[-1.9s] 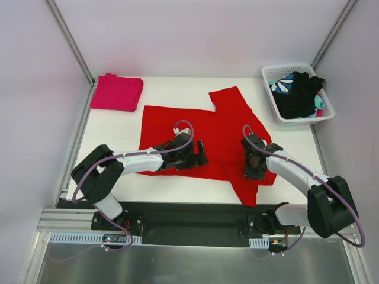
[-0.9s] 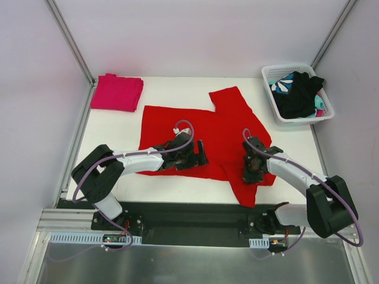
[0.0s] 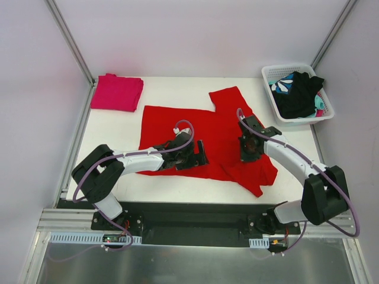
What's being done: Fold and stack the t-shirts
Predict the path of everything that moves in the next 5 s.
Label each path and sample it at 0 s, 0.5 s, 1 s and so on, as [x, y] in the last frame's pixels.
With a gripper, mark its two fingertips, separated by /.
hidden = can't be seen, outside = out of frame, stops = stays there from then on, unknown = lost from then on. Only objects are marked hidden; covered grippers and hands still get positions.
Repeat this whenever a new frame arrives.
robot's right gripper: [244, 162]/[244, 162] [233, 147]/[233, 147] [230, 139]/[230, 139] [230, 125]/[230, 125] [229, 130]/[229, 130] [236, 148]/[241, 148] [241, 157]/[246, 156] [241, 143]/[246, 143] [245, 141]/[247, 141] [248, 137]/[248, 137] [250, 138]/[258, 138]

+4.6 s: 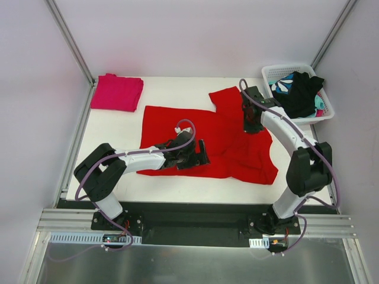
robot's right gripper: [251, 133]/[251, 133] [252, 143]/[259, 143] [252, 148]/[252, 148] [248, 143]/[248, 143] [251, 163]/[251, 163] [243, 151]/[255, 150] [240, 158]/[250, 158] [243, 163]/[243, 163] [250, 138]/[250, 138] [253, 140]/[253, 140] [247, 148]/[247, 148]

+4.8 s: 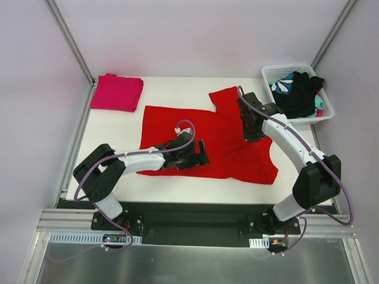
robot's left gripper: [192, 167]/[209, 163] [192, 167]/[209, 163] [192, 167]/[209, 164] [219, 160]/[230, 160] [220, 159]/[229, 157] [214, 153]/[226, 152] [213, 147]/[225, 145] [227, 159]/[239, 163] [230, 164]/[243, 172] [241, 157]/[253, 166] [243, 166]/[254, 173]
robot's right gripper: [252, 141]/[252, 141] [244, 178]/[244, 178] [243, 185]/[243, 185] [243, 185]/[243, 185] [243, 184]/[243, 184] [240, 178]/[251, 177] [248, 169]/[261, 169] [261, 161]/[272, 163] [263, 164]/[273, 166] [265, 167]/[275, 169] [267, 168]/[277, 171]

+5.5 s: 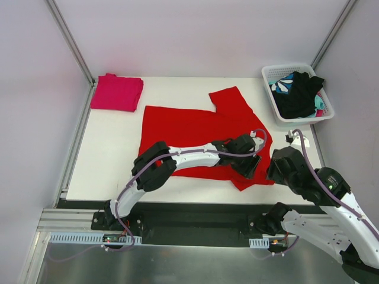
robot's left gripper: [247, 171]/[254, 176] [250, 173]/[250, 173] [247, 166]/[247, 166] [245, 150]/[245, 150] [244, 145]/[244, 145] [238, 141]/[238, 141] [244, 131]/[244, 131] [243, 133]/[243, 133] [238, 130]/[238, 130] [231, 126]/[237, 127] [209, 136]/[228, 140]
robot's right gripper: [267, 169]/[278, 171] [268, 170]/[278, 172] [266, 171]/[276, 173] [265, 172]/[275, 173] [264, 172]/[274, 174] [263, 172]/[273, 174] [262, 173]/[272, 174] [260, 173]/[270, 175] [259, 174]/[269, 175] [258, 174]/[268, 175] [253, 165]/[263, 167]

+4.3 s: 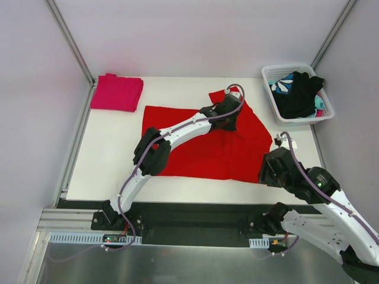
robot's left gripper: [234, 127]/[235, 127] [219, 130]/[237, 134] [182, 142]/[202, 143] [165, 168]/[185, 168] [154, 170]/[173, 167] [147, 171]/[166, 167] [157, 167]/[158, 167] [157, 166]/[157, 166] [155, 170]/[155, 170] [150, 178]/[150, 178] [150, 177]/[150, 177]
robot's right gripper: [258, 174]/[268, 176] [256, 171]/[266, 172] [247, 153]/[252, 154] [245, 141]/[245, 141] [242, 145]/[242, 145] [245, 144]/[245, 144] [245, 144]/[245, 144] [246, 144]/[246, 144] [249, 144]/[249, 144] [249, 145]/[249, 145] [239, 146]/[239, 146]

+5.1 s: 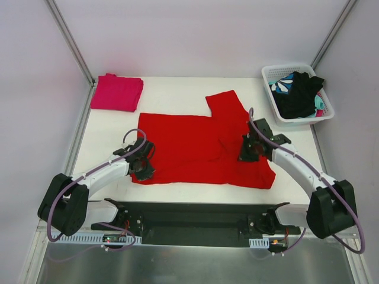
red t-shirt: [206, 144] [206, 145] [205, 145] [205, 147] [204, 148] [203, 149] [203, 149] [203, 151] [203, 155] [200, 159] [200, 160]
robot's left gripper: [150, 177]/[150, 177] [150, 177]/[150, 177] [150, 176]/[150, 176] [149, 179]/[149, 179] [150, 172]/[152, 171] [150, 171]/[155, 169] [156, 170]/[156, 170] [154, 177]/[154, 177] [154, 182]/[154, 182] [148, 188]/[148, 188] [152, 162]/[169, 157]
robot's right gripper: [238, 160]/[238, 160] [246, 181]/[246, 181] [253, 183]/[253, 183] [260, 189]/[260, 189] [258, 174]/[258, 174] [257, 170]/[257, 170] [249, 168]/[249, 168] [245, 177]/[245, 177] [244, 187]/[244, 187] [246, 189]/[246, 189] [236, 163]/[243, 163]

